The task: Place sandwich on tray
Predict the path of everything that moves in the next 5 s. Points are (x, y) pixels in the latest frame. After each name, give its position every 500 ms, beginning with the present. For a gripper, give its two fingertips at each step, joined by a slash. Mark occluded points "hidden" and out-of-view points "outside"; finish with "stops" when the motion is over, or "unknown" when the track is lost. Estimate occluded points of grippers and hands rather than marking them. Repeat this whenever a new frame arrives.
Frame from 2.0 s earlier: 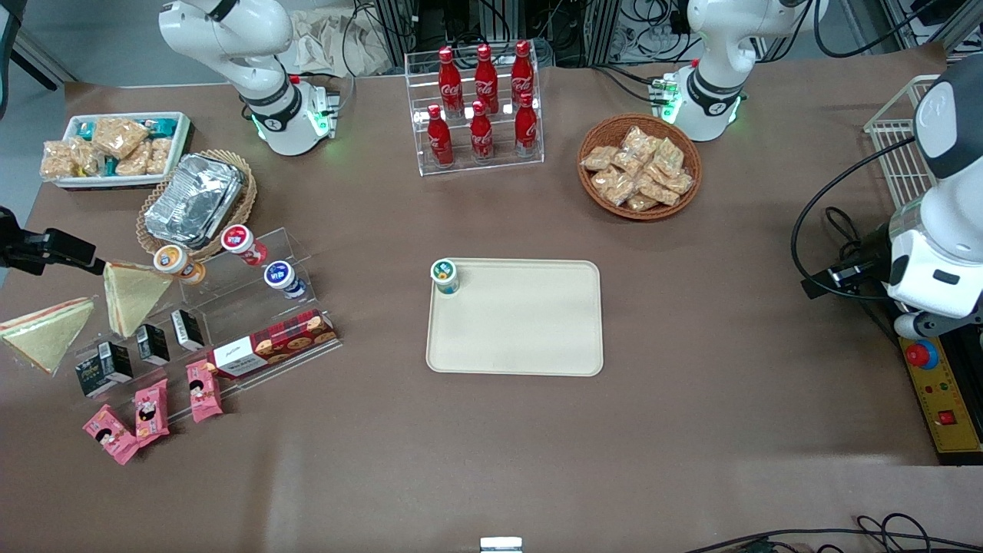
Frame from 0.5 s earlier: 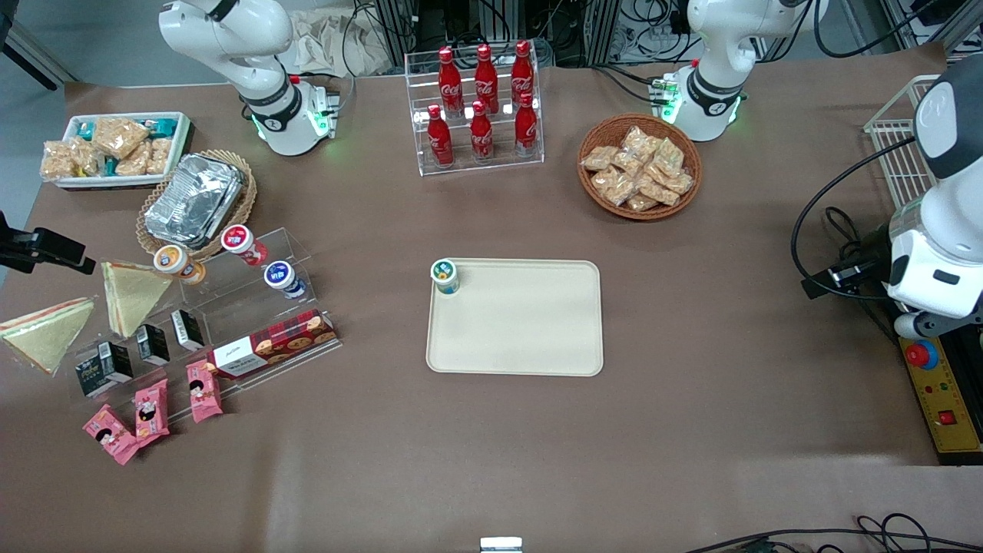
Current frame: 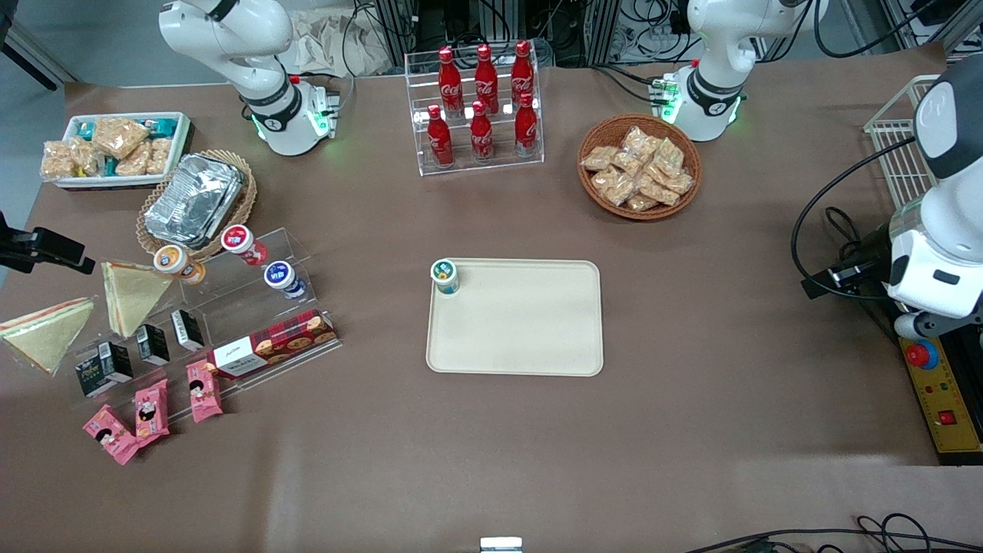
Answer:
gripper: (37, 267)/(92, 268) (37, 267)/(91, 269) (5, 270)/(57, 278) outside/(26, 287) outside outside/(2, 326) outside/(14, 338) outside/(27, 343) outside/(30, 342) (8, 329)/(39, 347) (23, 335)/(46, 349)

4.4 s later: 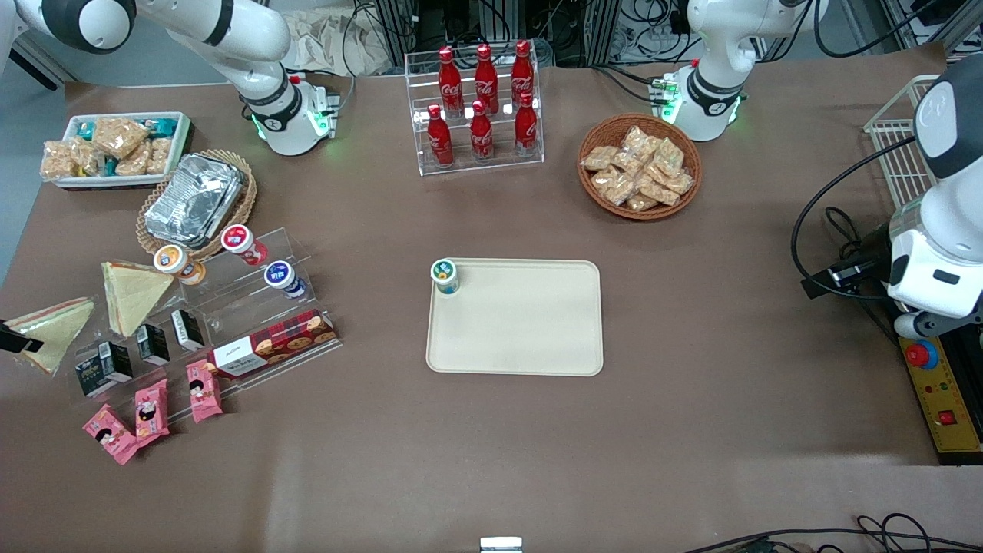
wrapped triangular sandwich: (48, 332) (46, 333) (45, 334) (32, 335) (80, 333) (159, 331) (245, 326) (348, 318) (445, 311) (478, 326) (484, 333)
gripper: (7, 328)/(39, 347) (22, 334)/(47, 349) (30, 340)/(41, 347) (9, 344)/(20, 349) (16, 344)/(29, 346) (113, 341)/(128, 338) (234, 325)/(248, 314) (366, 314)/(377, 301) (457, 316)/(463, 304) (490, 332)/(494, 320) (500, 340)/(502, 328)

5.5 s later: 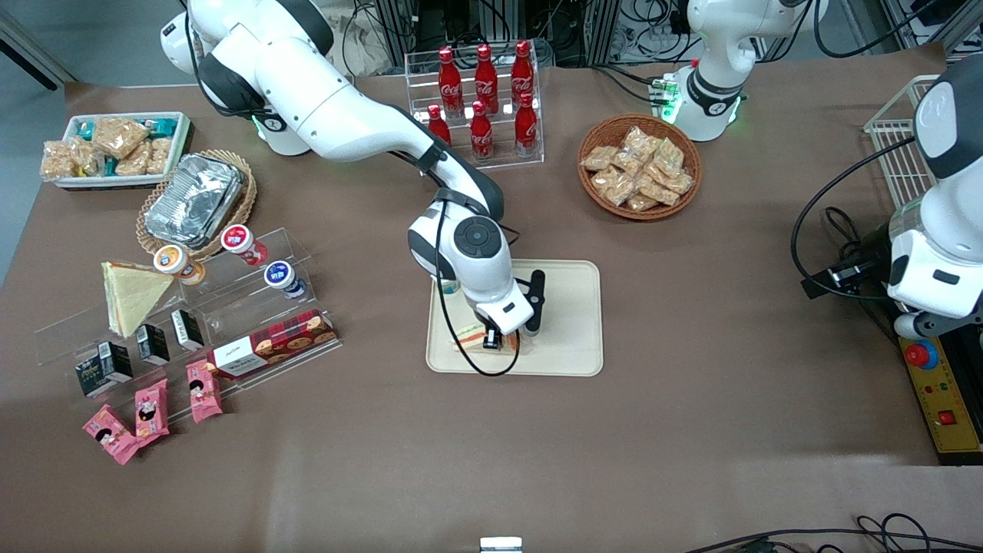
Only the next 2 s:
gripper: (498, 345)/(502, 324) (485, 356)/(499, 315) (375, 347)/(413, 308) (203, 327)/(257, 297) (108, 311)/(169, 292)

